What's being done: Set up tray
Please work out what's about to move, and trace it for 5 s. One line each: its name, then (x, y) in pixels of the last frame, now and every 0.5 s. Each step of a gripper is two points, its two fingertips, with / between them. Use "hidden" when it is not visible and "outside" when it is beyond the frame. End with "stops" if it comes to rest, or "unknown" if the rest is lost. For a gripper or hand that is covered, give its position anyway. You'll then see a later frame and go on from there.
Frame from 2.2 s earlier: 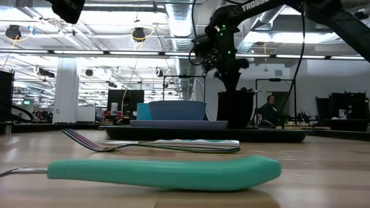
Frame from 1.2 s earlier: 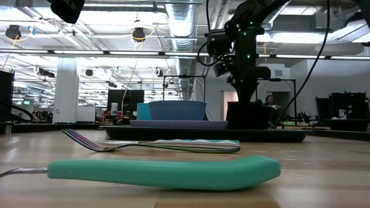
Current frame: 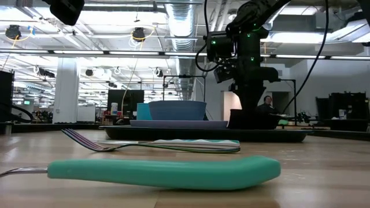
robot's right gripper: (247, 117)/(245, 118) (249, 117)/(245, 118) (244, 118)/(240, 117) (244, 118)/(244, 118) (245, 118)/(245, 118) (247, 105)/(247, 105) (219, 77)/(219, 78) (183, 60)/(184, 63) (145, 84)/(151, 93) (142, 117)/(148, 121) (136, 116)/(143, 119)

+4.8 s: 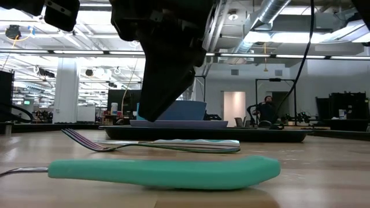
iridescent metal fork: (150, 145) (150, 145) (150, 145) (150, 145) (150, 145) (150, 145) (150, 145) (150, 145) (154, 145) (153, 146) (133, 135)
robot's right gripper: (142, 118)/(147, 121) (130, 113)/(139, 116) (132, 126)/(140, 126) (130, 136)/(139, 135) (132, 142)/(141, 140) (135, 154)/(144, 150) (134, 153)/(143, 151) (138, 153)/(142, 152) (138, 153)/(140, 153) (135, 152)/(135, 152) (116, 136)/(117, 136)

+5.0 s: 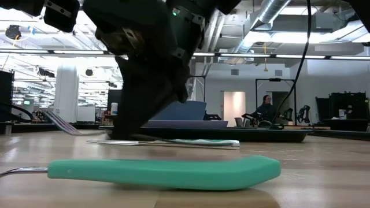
iridescent metal fork: (133, 135) (173, 117) (212, 89) (243, 52) (257, 38) (249, 84) (239, 116) (243, 121) (247, 127) hidden hidden
robot's right gripper: (116, 136)/(117, 136) (153, 123)/(153, 123) (206, 124)/(206, 124) (226, 56)/(226, 57) (248, 42)/(248, 42) (240, 88)/(241, 88) (234, 117)/(234, 117) (238, 124)/(238, 124) (240, 125)/(241, 125) (242, 132)/(242, 132) (240, 132)/(241, 132)

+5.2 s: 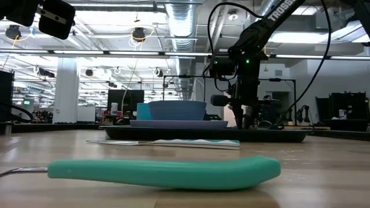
robot's left gripper: outside outside outside outside outside outside outside (28, 29)/(25, 28) (28, 29)/(25, 28) (29, 25)/(26, 23) (29, 25)/(26, 23)
robot's right gripper: (238, 132)/(242, 132) (235, 130)/(240, 130) (253, 114)/(257, 113) (256, 84)/(256, 84) outside outside (119, 35)/(122, 43) outside outside/(31, 11) outside/(40, 47) (38, 51)/(71, 68)

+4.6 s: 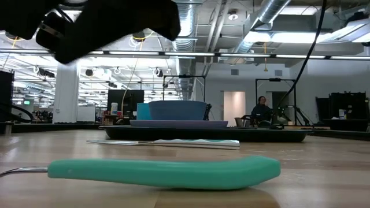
green-handled spoon: (121, 173) (121, 173) (121, 173) (121, 173) (121, 173) (122, 173) (126, 173) (127, 176) (117, 174) (132, 144) (168, 54)
robot's right gripper: (7, 30)/(56, 58) (36, 49)/(71, 67) outside/(36, 134) outside/(40, 152) outside/(37, 190) outside/(42, 205) outside outside outside/(2, 179) (20, 168)/(21, 168) (101, 77)/(101, 77)

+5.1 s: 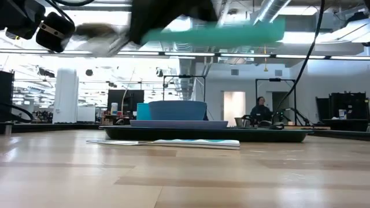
green-handled spoon: (176, 36) (216, 14) (229, 39) (241, 72) (236, 93) (234, 106) (236, 111) (239, 114) (239, 118) (237, 122) (235, 126)
robot's left gripper: (29, 24)/(26, 22) (30, 20)/(27, 19) (25, 19)/(22, 17) (65, 11)/(63, 10) (70, 12)/(69, 11) (96, 27)/(95, 26) (96, 31)/(95, 31) stops
robot's right gripper: (131, 48)/(131, 48) outside (221, 39)/(221, 39) (233, 67)/(233, 67) (227, 98)/(227, 98) (226, 107)/(226, 107) (229, 112)/(229, 112) (233, 116)/(233, 116) (229, 121)/(229, 121) (226, 125)/(226, 125) (226, 126)/(227, 126)

